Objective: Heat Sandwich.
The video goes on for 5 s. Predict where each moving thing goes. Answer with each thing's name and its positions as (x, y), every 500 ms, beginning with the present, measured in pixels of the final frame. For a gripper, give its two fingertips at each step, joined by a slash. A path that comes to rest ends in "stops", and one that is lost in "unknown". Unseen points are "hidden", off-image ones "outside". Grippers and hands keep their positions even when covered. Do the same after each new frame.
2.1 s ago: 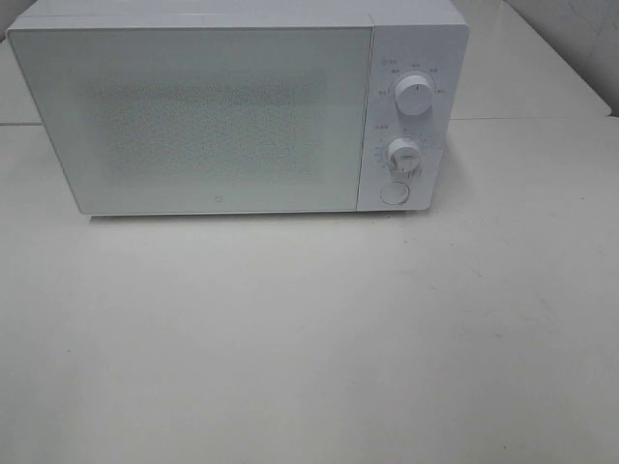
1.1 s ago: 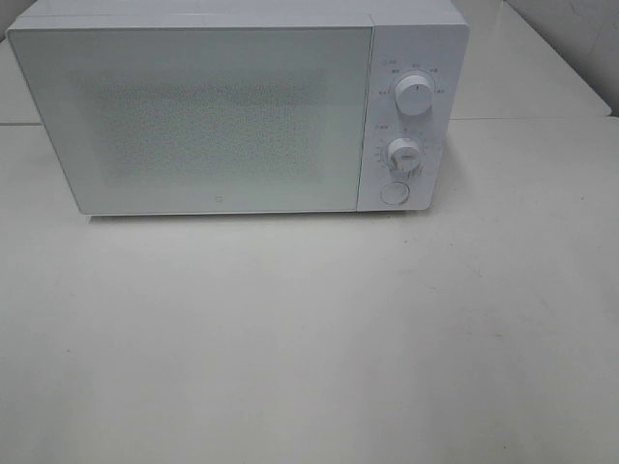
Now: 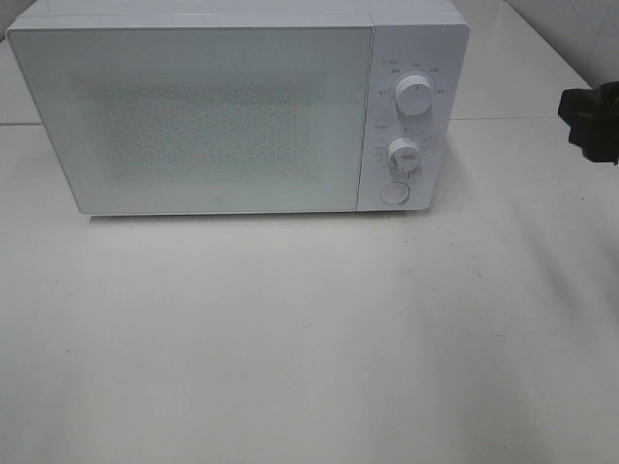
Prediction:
black robot gripper: (562, 101)/(569, 93) (511, 157)/(520, 149) (451, 199)/(461, 194) (412, 208)/(422, 205) (415, 205)/(422, 204) (426, 200)/(430, 202) (438, 194)/(438, 201) (434, 204)/(434, 211) (427, 215)/(427, 222) (412, 205)/(412, 212) (398, 194)/(398, 202)

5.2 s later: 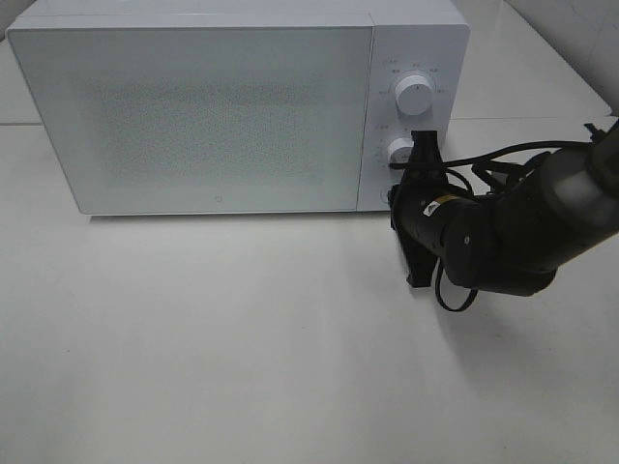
white microwave door: (205, 121) (204, 122) (204, 123) (182, 142) (130, 188) (89, 224) stops
black robot gripper: (392, 190)/(392, 198) (391, 190)/(391, 197) (390, 189)/(390, 197) (389, 188)/(389, 196) (389, 188)/(389, 196) (388, 188)/(388, 196) (390, 188)/(390, 195) (391, 187)/(391, 194) (385, 187)/(386, 194) (371, 246)/(369, 253) (360, 275)/(364, 283)

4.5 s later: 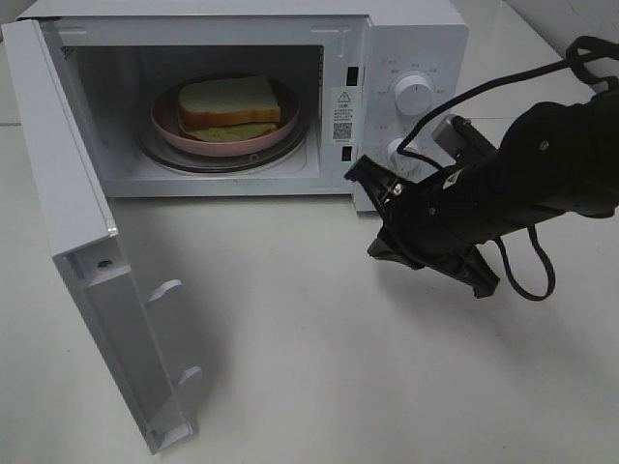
black robot gripper: (371, 246)/(369, 253) (360, 275)/(364, 283) (384, 313)/(415, 329) (402, 296)/(455, 301) (417, 274)/(483, 263) (414, 276)/(470, 256) (369, 233)/(423, 218) (314, 214)/(358, 197) (274, 199)/(311, 178) (243, 187)/(276, 160) (231, 181)/(263, 143)

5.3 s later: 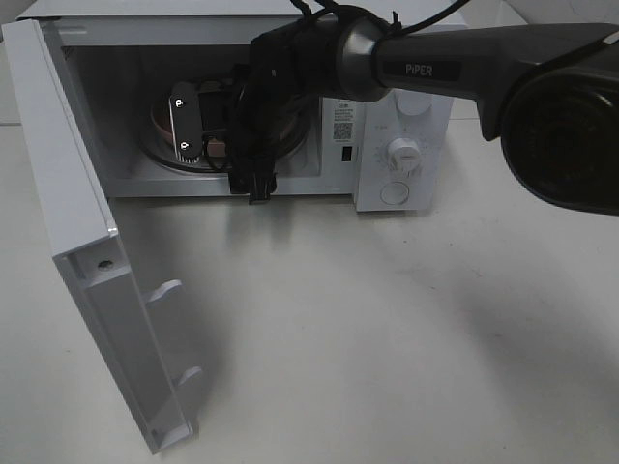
pink plate with sandwich: (224, 116) (229, 112) (234, 108) (238, 112) (220, 112) (214, 120) (223, 139) (243, 151) (286, 165) (350, 196) (429, 219)
black robot gripper: (236, 176)/(261, 135) (243, 167)/(258, 142) (250, 160)/(254, 148) (251, 165)/(256, 154) (245, 169)/(251, 157) (250, 180)/(256, 168) (271, 202)/(276, 189) (299, 216)/(305, 202) (360, 232)/(366, 218) (428, 267)/(434, 253) (505, 296)/(512, 281)

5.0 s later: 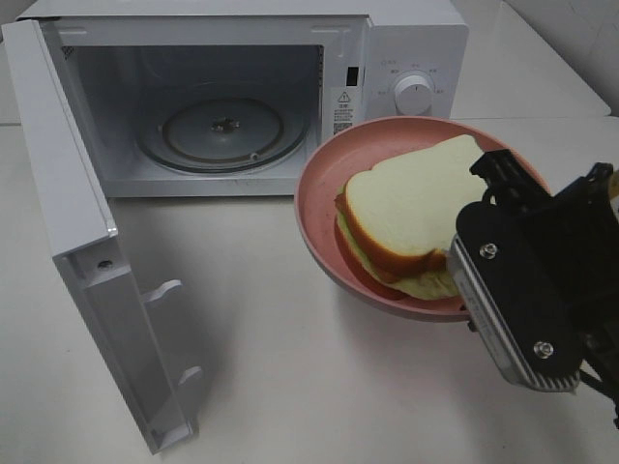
pink plate with sandwich: (424, 218) (510, 227) (587, 230) (616, 239) (617, 259) (617, 276) (617, 288) stops
black robot gripper: (501, 295)/(508, 279) (562, 310)/(567, 295) (584, 303)/(593, 289) (585, 303)/(596, 289) (582, 306)/(593, 295) (572, 311)/(583, 301) (560, 315)/(570, 306) (558, 316)/(568, 307) (552, 319)/(570, 306) (531, 313)/(577, 289) (524, 293)/(580, 261)

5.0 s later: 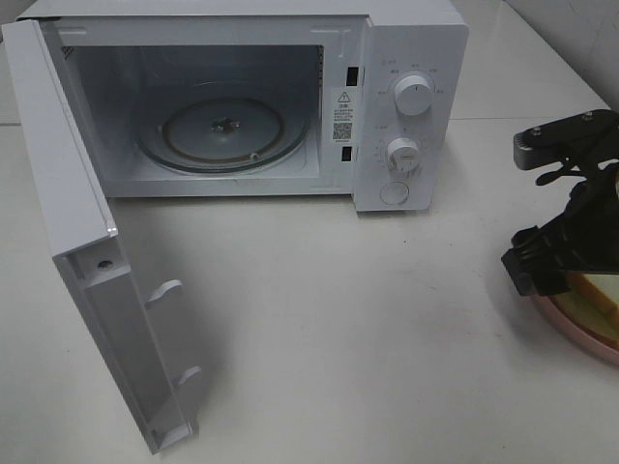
black robot gripper: (524, 292)/(580, 259) (571, 255)/(617, 227) outside outside outside outside outside outside outside outside outside

